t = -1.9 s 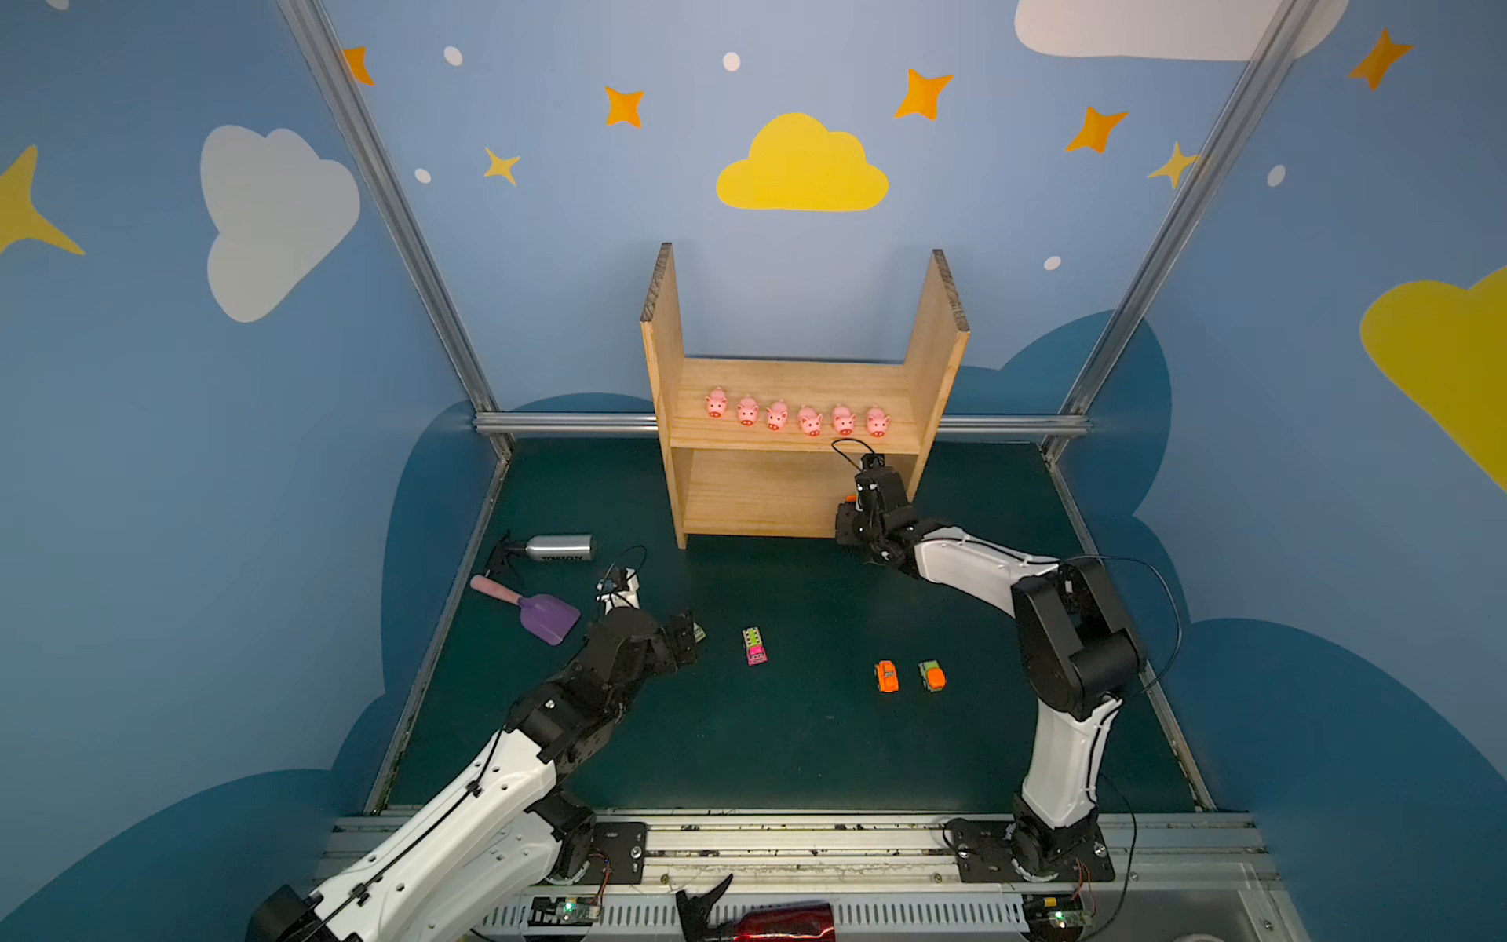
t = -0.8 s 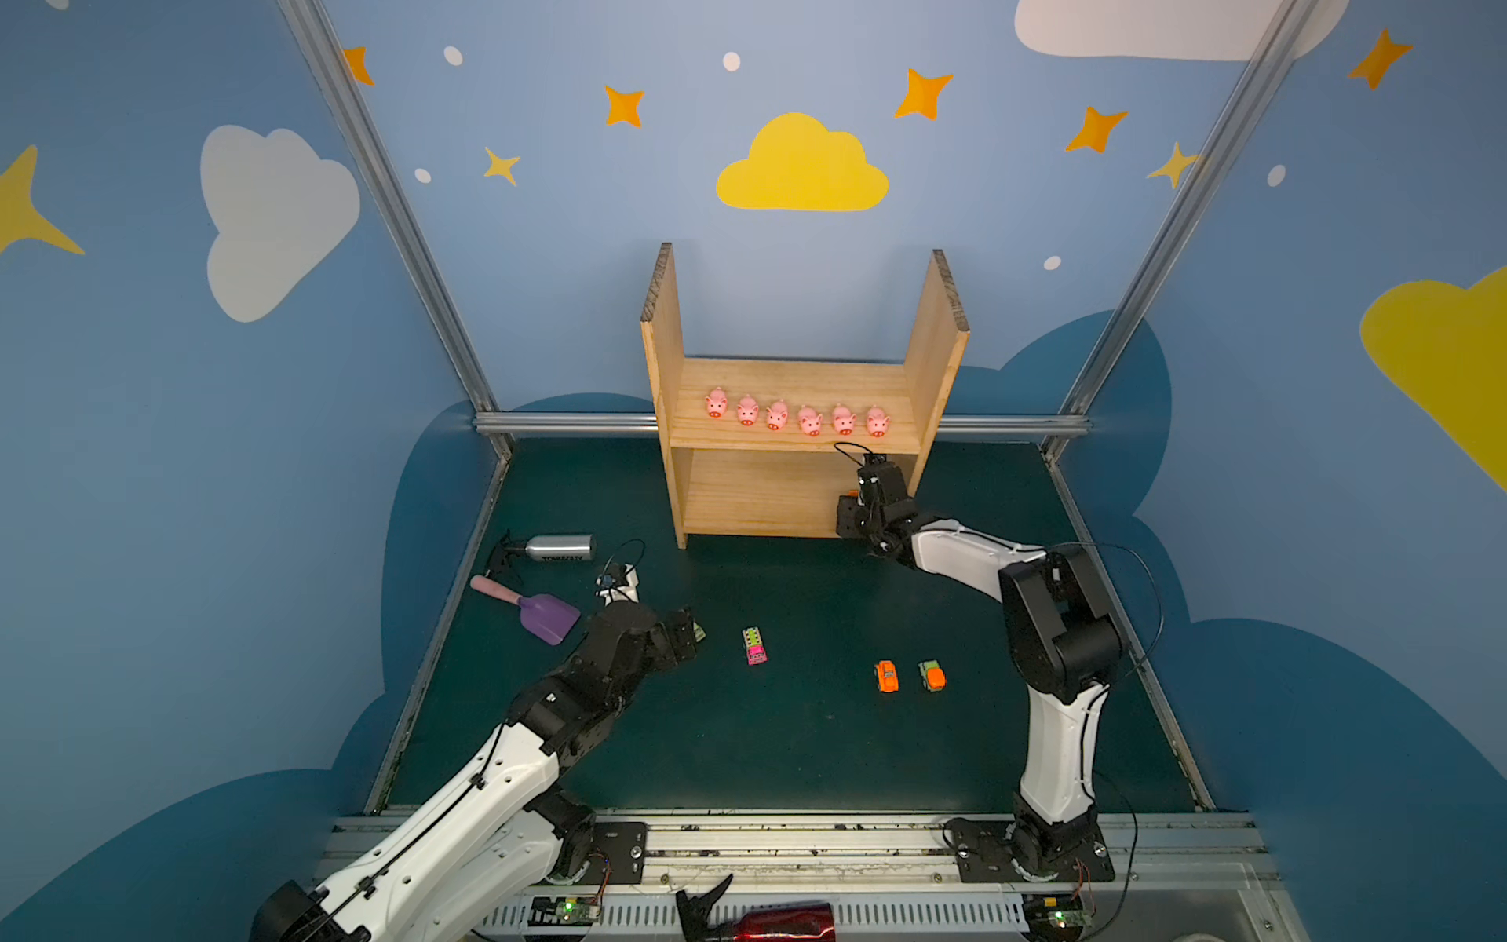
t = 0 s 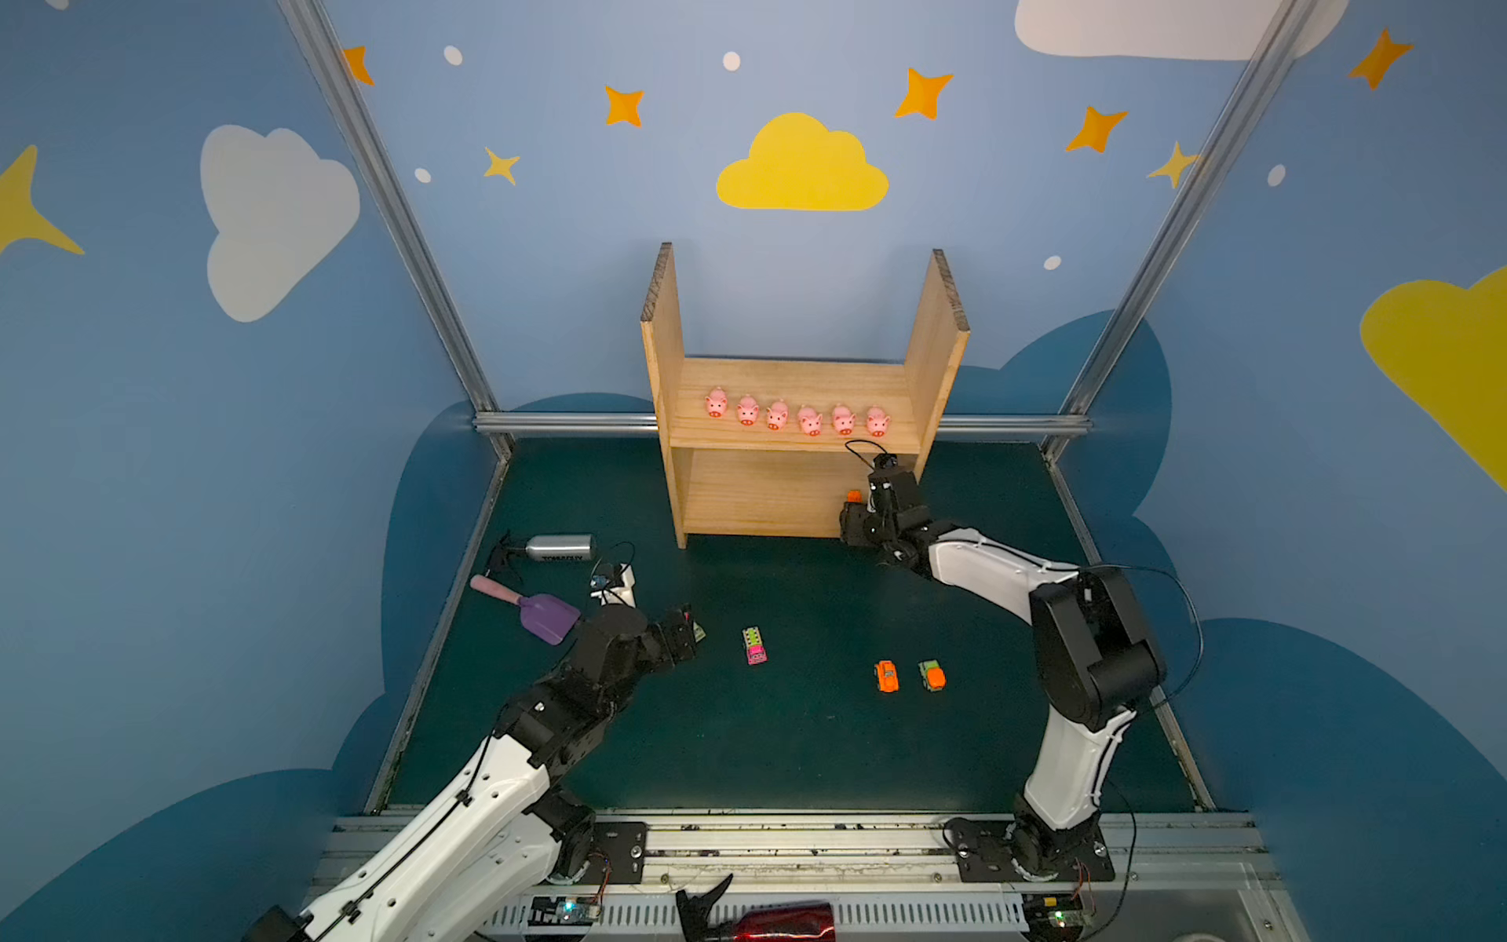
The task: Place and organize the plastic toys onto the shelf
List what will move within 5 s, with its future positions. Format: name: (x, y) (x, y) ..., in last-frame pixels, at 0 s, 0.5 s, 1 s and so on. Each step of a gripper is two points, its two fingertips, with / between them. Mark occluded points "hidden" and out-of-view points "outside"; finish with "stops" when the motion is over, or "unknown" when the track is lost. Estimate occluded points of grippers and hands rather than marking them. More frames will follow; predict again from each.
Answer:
robot's left gripper: (633, 615)/(693, 610) (639, 623)/(698, 620) (676, 649)/(734, 656) (707, 687)/(767, 704) (731, 689)/(791, 711) (725, 681)/(786, 701) (712, 669)/(773, 686) (705, 670)/(765, 685) (695, 670)/(756, 683) (672, 670)/(732, 680) (655, 660)/(715, 665)
robot's right gripper: (842, 516)/(873, 518) (834, 541)/(867, 542) (845, 612)/(880, 608) (873, 693)/(909, 689) (887, 696)/(922, 694) (884, 696)/(918, 694) (880, 680)/(908, 679) (874, 675)/(895, 675) (874, 671)/(888, 670) (861, 650)/(874, 649) (839, 593)/(852, 593)

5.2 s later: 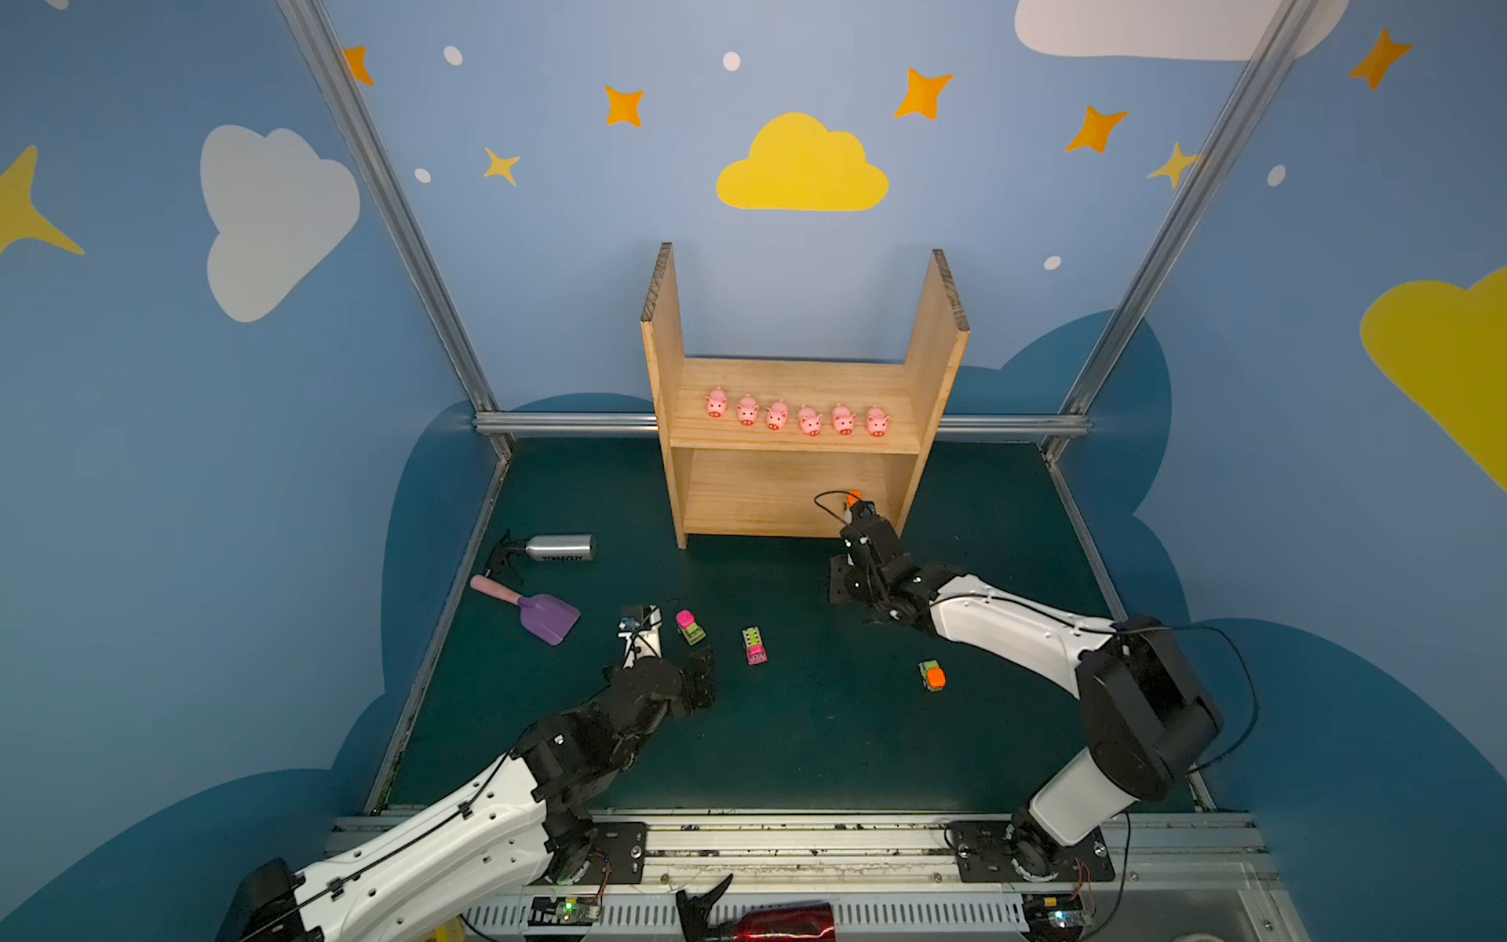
robot's left gripper: (654, 651)/(714, 654) (664, 616)/(723, 618) (662, 612)/(720, 613) (659, 611)/(717, 611) (657, 609)/(715, 609) (655, 607)/(714, 607) (652, 610)/(710, 609) (644, 616)/(702, 612) (639, 638)/(695, 630) (655, 677)/(709, 671) (653, 694)/(709, 685)
robot's right gripper: (833, 570)/(845, 570) (825, 525)/(836, 525) (820, 514)/(833, 515) (815, 507)/(827, 507) (813, 505)/(827, 505) (809, 508)/(832, 509) (805, 515)/(836, 516) (805, 526)/(839, 526) (805, 565)/(840, 562) (829, 659)/(868, 645) (855, 707)/(896, 693)

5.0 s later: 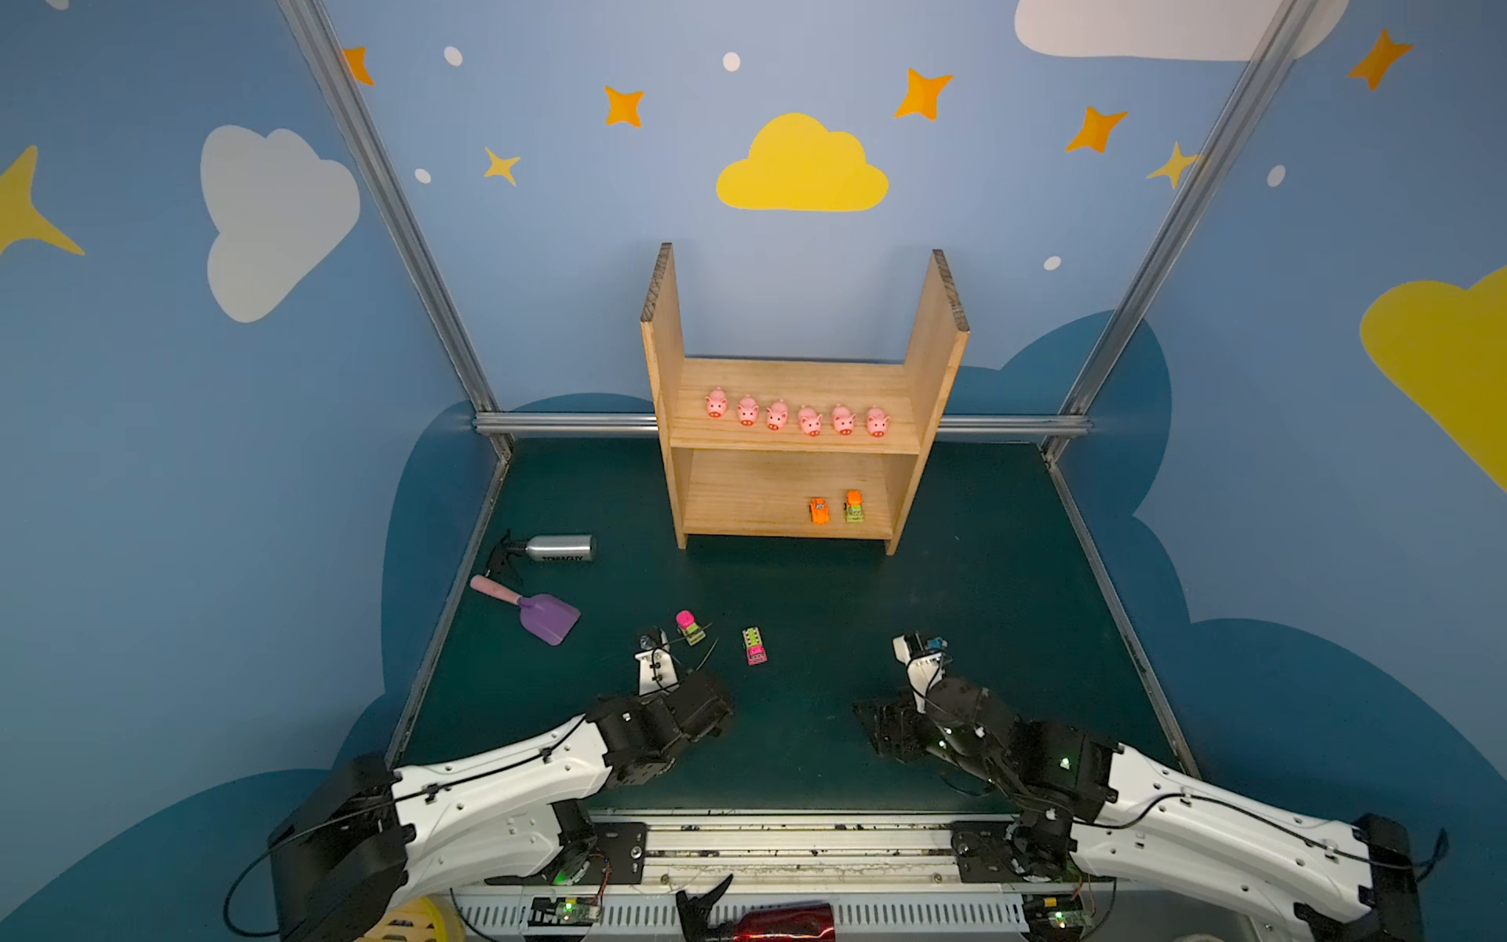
robot's left gripper: (653, 692)/(708, 684) (671, 649)/(713, 637) (677, 637)/(713, 626) (682, 627)/(704, 621) (689, 625)/(703, 623) (708, 578)/(722, 577) (709, 529)/(723, 529) (717, 511)/(730, 511) (713, 500)/(725, 500) (701, 499)/(731, 501) (699, 502)/(735, 504)
robot's right gripper: (857, 706)/(898, 693) (884, 700)/(925, 689) (884, 699)/(927, 690) (887, 696)/(930, 688) (886, 698)/(929, 690) (883, 694)/(926, 685) (883, 689)/(926, 681) (883, 688)/(928, 681) (888, 685)/(933, 680) (887, 684)/(932, 679) (891, 675)/(937, 668)

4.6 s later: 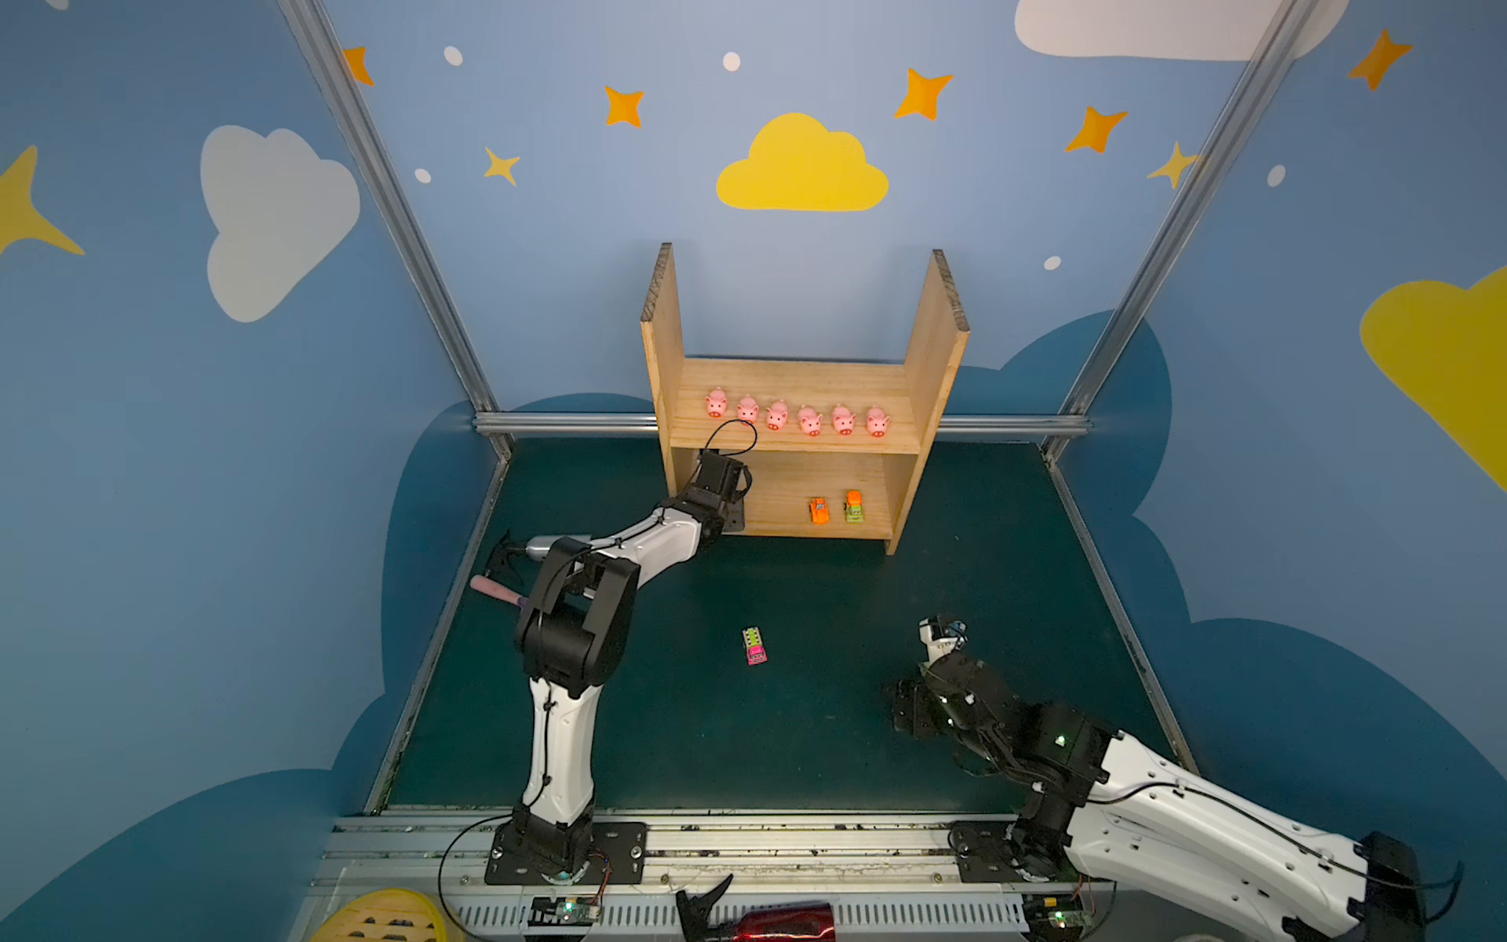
robot's left gripper: (700, 499)/(732, 501) (698, 507)/(735, 509) (712, 566)/(753, 568) (697, 661)/(744, 660) (713, 672)/(761, 671) (730, 655)/(776, 655) (742, 649)/(780, 649) (730, 656)/(762, 656) (725, 650)/(761, 653) (734, 639)/(765, 645) (738, 647)/(751, 650)
robot's right gripper: (886, 684)/(932, 680) (894, 676)/(939, 669) (906, 685)/(951, 678) (897, 692)/(941, 685) (898, 691)/(941, 684) (906, 692)/(950, 685) (916, 690)/(960, 684) (916, 692)/(961, 684) (917, 690)/(962, 684) (913, 687)/(960, 681) (901, 686)/(948, 679)

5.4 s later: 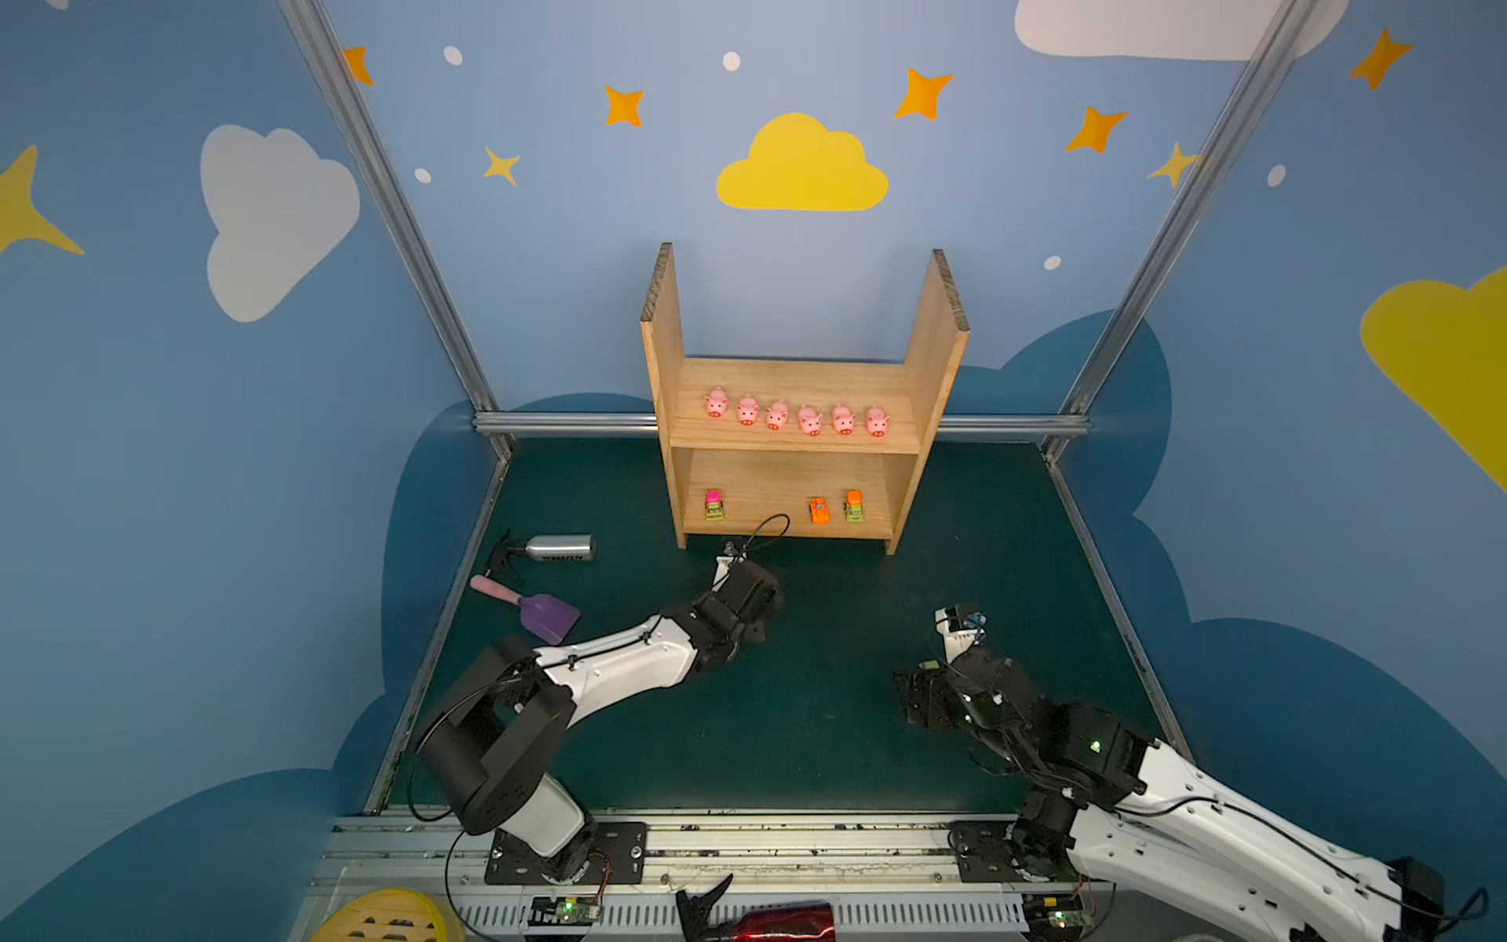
robot's left gripper: (735, 597)/(749, 599) (746, 524)/(759, 526) (746, 506)/(758, 508) (732, 502)/(748, 504) (729, 503)/(755, 507) (726, 510)/(759, 514) (718, 566)/(774, 576) (673, 634)/(733, 642) (647, 658)/(707, 663) stops
robot's right gripper: (897, 673)/(944, 667) (902, 664)/(949, 659) (907, 660)/(954, 657) (906, 660)/(953, 657) (905, 660)/(952, 657) (912, 658)/(959, 656) (908, 682)/(954, 681) (908, 676)/(953, 680) (896, 680)/(940, 688) (871, 665)/(912, 672) (905, 658)/(949, 667)

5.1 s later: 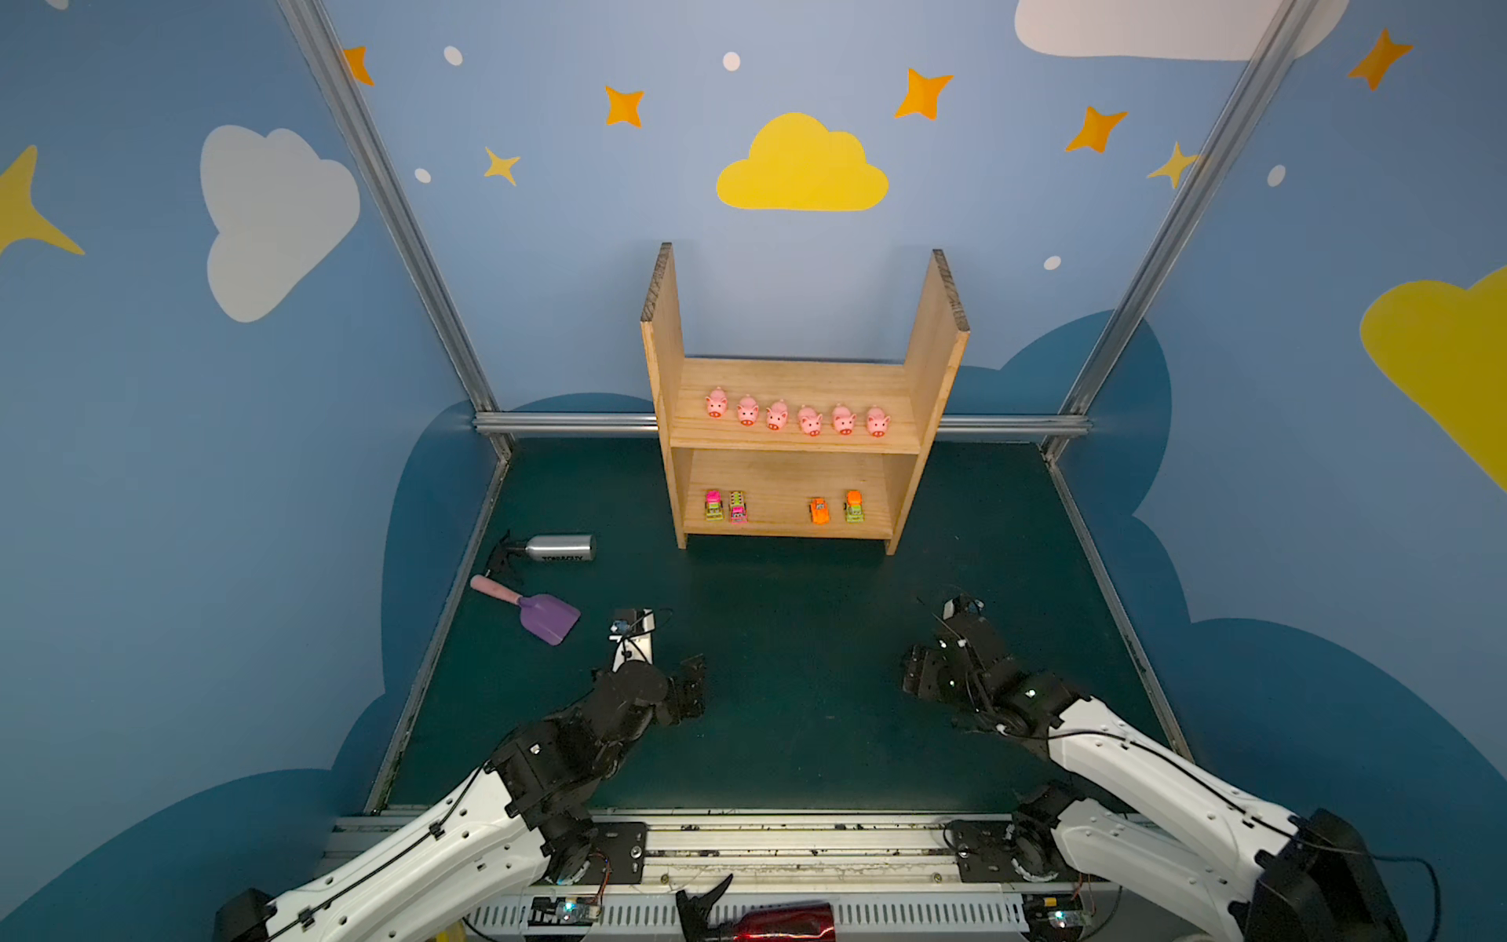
orange and green toy dump truck: hidden hidden hidden hidden hidden (931, 644) (932, 644) (927, 655) (924, 676) stops
robot's right gripper: (906, 660)/(951, 670) (898, 666)/(941, 676) (877, 661)/(918, 669) (857, 639)/(897, 644) (891, 617)/(935, 624) (943, 608)/(960, 616) (934, 618)/(950, 625) (933, 640)/(950, 646) (926, 664)/(945, 671) (939, 667)/(969, 680) (957, 695)/(971, 701)

